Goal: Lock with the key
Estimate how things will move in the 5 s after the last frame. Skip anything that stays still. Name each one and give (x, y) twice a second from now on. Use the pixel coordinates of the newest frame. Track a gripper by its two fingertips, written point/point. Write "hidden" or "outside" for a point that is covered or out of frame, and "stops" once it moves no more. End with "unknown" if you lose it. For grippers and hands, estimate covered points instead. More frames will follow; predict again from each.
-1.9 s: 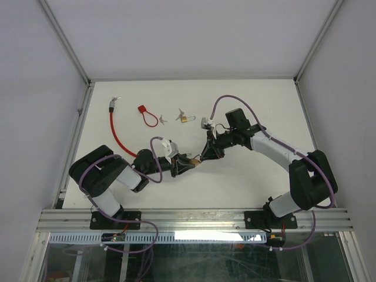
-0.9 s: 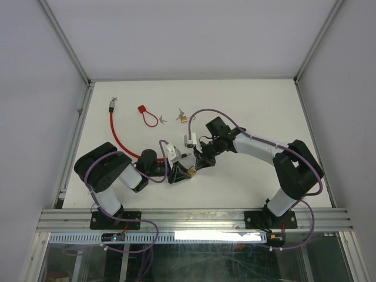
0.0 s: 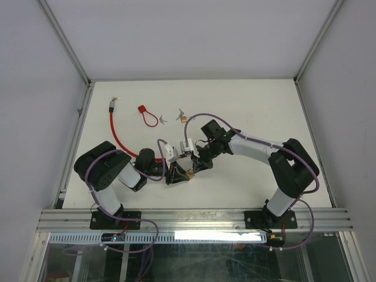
medium brass padlock: (190, 175) (187, 175) (198, 177) (203, 166) (203, 165) (203, 164) (203, 165) (205, 164) (209, 153) (212, 140) (211, 125)
single silver key: hidden hidden (193, 184) (196, 171) (196, 170) (196, 169) (196, 169) (197, 168) (197, 155) (201, 135) (204, 119)
robot's left gripper: (189, 175)/(190, 178) (188, 175)/(188, 177) (184, 150)/(190, 161) (181, 153)/(185, 161) (191, 164)/(194, 169) (194, 165)/(196, 168) (197, 166)/(198, 168) (197, 169)/(197, 170) (189, 168)/(189, 169) (200, 134)/(200, 134) (204, 120)/(204, 120)
robot's right gripper: (192, 173)/(192, 173) (189, 173)/(189, 173) (203, 174)/(203, 173) (208, 163)/(208, 163) (209, 161)/(209, 161) (209, 161)/(209, 161) (209, 161)/(209, 161) (210, 162)/(210, 161) (215, 153)/(215, 153) (217, 139)/(217, 139) (215, 124)/(215, 124)

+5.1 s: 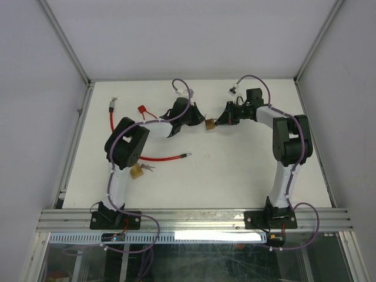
long red cable lock: (137, 141) (137, 141) (137, 141) (137, 141) (137, 141) (137, 141) (137, 141) (137, 141) (137, 141) (141, 142) (161, 147)
robot's left gripper: (204, 119)/(205, 119) (202, 118)/(205, 117) (194, 117)/(199, 118) (170, 135)/(182, 138) (157, 135)/(175, 138) (132, 133)/(147, 127) (122, 142)/(134, 129) (112, 146)/(124, 132) (116, 142)/(120, 138) (119, 140)/(120, 140) (139, 138)/(140, 137)
robot's right gripper: (216, 123)/(216, 123) (215, 117)/(218, 118) (224, 113)/(231, 112) (227, 103)/(233, 98) (222, 133)/(226, 126) (222, 134)/(225, 126) (222, 134)/(225, 126) (221, 134)/(225, 126) (221, 134)/(224, 126) (221, 134)/(223, 127) (206, 152)/(208, 141)

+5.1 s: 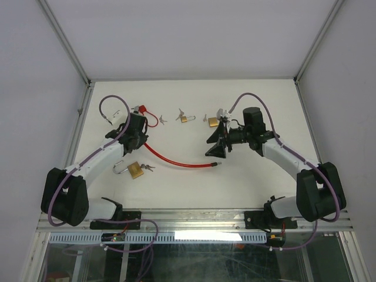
long red cable lock: (166, 148) (179, 163) (195, 172) (195, 172) (196, 168) (201, 163) (195, 155) (192, 152) (189, 150) (188, 149) (194, 145)
small silver key pair: (162, 120) (163, 120) (167, 113) (167, 113) (168, 113) (169, 113) (169, 113) (169, 113) (169, 113) (169, 113) hidden
robot's left gripper: (141, 141)/(142, 140) (156, 153)/(157, 152) (172, 161)/(173, 160) (172, 159)/(174, 158) (168, 161)/(177, 152) (152, 154)/(161, 143) (163, 143)/(168, 134) (159, 138)/(163, 131) (161, 131)/(161, 130) (164, 126)/(165, 126) (176, 123)/(176, 125)
robot's right gripper: (205, 154)/(206, 142) (196, 162)/(196, 151) (181, 170)/(182, 160) (177, 172)/(178, 169) (178, 171)/(178, 170) (184, 163)/(184, 163) (186, 163)/(186, 162) (186, 165)/(186, 164) (187, 166)/(187, 165) (195, 158)/(195, 149) (207, 155)/(204, 144)

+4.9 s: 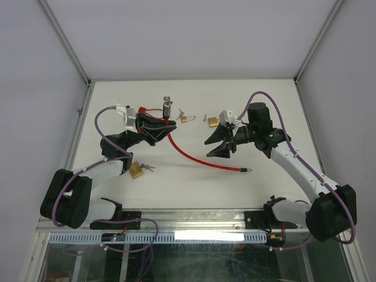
long red cable lock: (194, 145) (197, 143) (197, 141) (197, 139) (197, 139) (199, 142) (205, 145) (207, 146) (207, 148) (194, 143) (188, 140)
robot's left gripper: (175, 123)/(176, 125) (182, 119)/(182, 122) (187, 118)/(186, 121) (191, 114)/(190, 116) (193, 114)/(193, 116) (191, 107)/(190, 120) (188, 100)/(195, 114) (194, 106)/(196, 109) (190, 107)/(190, 109) (188, 100)/(188, 102) (196, 104)/(195, 106)
robot's right gripper: (206, 155)/(204, 144) (208, 158)/(206, 147) (208, 156)/(206, 141) (182, 147)/(182, 132) (174, 138)/(174, 128) (177, 126)/(177, 125) (185, 124)/(185, 123) (185, 126)/(185, 125) (192, 132)/(194, 120) (206, 137)/(204, 120) (192, 143)/(192, 127)

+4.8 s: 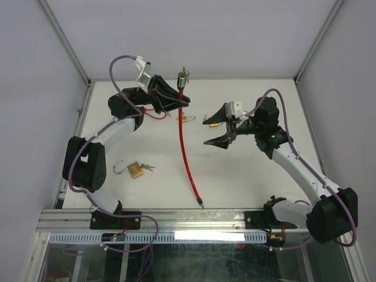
long red cable lock: (186, 139) (192, 141) (196, 140) (196, 140) (195, 137) (195, 132) (192, 130) (188, 130) stops
robot's left gripper: (190, 101)/(189, 103) (199, 102)/(199, 104) (198, 99)/(197, 107) (202, 100)/(202, 108) (202, 99)/(202, 101) (198, 93)/(197, 95) (197, 94)/(196, 96) (193, 98)/(192, 100) (194, 98)/(194, 99) stops
robot's right gripper: (203, 142)/(202, 124) (184, 129)/(184, 127) (189, 124)/(189, 123) (188, 124)/(188, 122) (191, 127)/(192, 122) (209, 147)/(204, 121) (207, 195)/(189, 182) (202, 194)/(187, 188) (196, 193)/(183, 190) (189, 186)/(183, 185) (191, 188)/(180, 183)

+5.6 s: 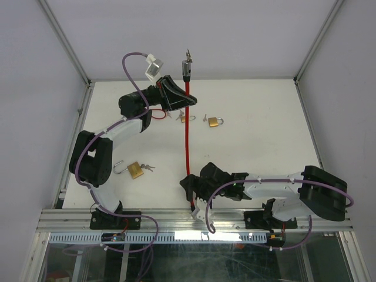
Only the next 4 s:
long red cable lock: (188, 131) (188, 133) (189, 135) (188, 127) (192, 126) (197, 129) (198, 129) stops
robot's left gripper: (196, 100)/(195, 101) (196, 100)/(195, 101) (196, 102)/(195, 103) (184, 104)/(184, 106) (182, 116)/(182, 118) (184, 118)/(184, 121) (185, 119)/(185, 122) (187, 122)/(187, 124) (188, 124)/(188, 126)
robot's right gripper: (192, 190)/(180, 184) (188, 189)/(183, 187) (183, 190)/(183, 190) (196, 165)/(196, 164) (208, 144)/(208, 143) (210, 138)/(210, 137) (210, 138)/(210, 138) (211, 135)/(211, 134) (212, 136)/(212, 135)

